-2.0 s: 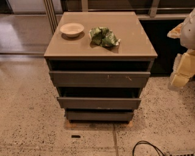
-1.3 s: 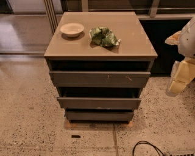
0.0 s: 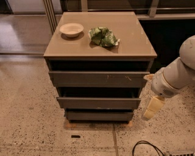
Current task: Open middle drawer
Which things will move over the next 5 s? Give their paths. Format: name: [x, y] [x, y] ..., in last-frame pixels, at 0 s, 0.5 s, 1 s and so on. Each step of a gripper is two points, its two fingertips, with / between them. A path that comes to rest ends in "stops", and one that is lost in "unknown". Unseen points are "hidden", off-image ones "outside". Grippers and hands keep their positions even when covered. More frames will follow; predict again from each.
robot gripper: [144, 77]/[144, 119] [143, 80]/[144, 121] [140, 87]/[140, 127] [129, 93]/[129, 131] [122, 97]/[122, 132] [120, 97]/[119, 130] [116, 95]/[115, 126] [116, 96]/[113, 125] [115, 96]/[110, 122] [115, 96]/[110, 121] [115, 95]/[110, 119]

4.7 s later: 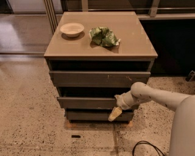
grey drawer: [99, 99] [99, 99] [99, 99] [99, 99] [99, 100] [99, 101] [99, 101] [99, 101] [99, 102] [99, 103] [99, 105]
robot gripper: [115, 96]/[110, 120] [115, 94]/[110, 118] [115, 92]/[109, 116] [115, 94]/[109, 117] [116, 95]/[109, 119] [116, 97]/[110, 122] [116, 98]/[110, 123] [115, 98]/[110, 123] [114, 100]/[109, 125] [113, 101]/[109, 126] [113, 104]/[109, 130]

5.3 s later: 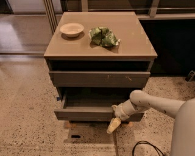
grey drawer: [99, 106] [99, 106] [99, 106] [99, 107] [99, 107] [99, 108] [99, 109] [99, 111] [99, 114] [99, 114] [99, 117]
robot gripper: [112, 106]/[108, 133] [112, 106]/[109, 133] [112, 107]/[109, 133] [112, 108]/[109, 134] [112, 108]/[109, 134] [112, 110]/[109, 137] [111, 113]/[109, 140] [111, 117]/[109, 146] [110, 122]/[109, 152] [110, 123]/[110, 154] [108, 128]/[110, 155]

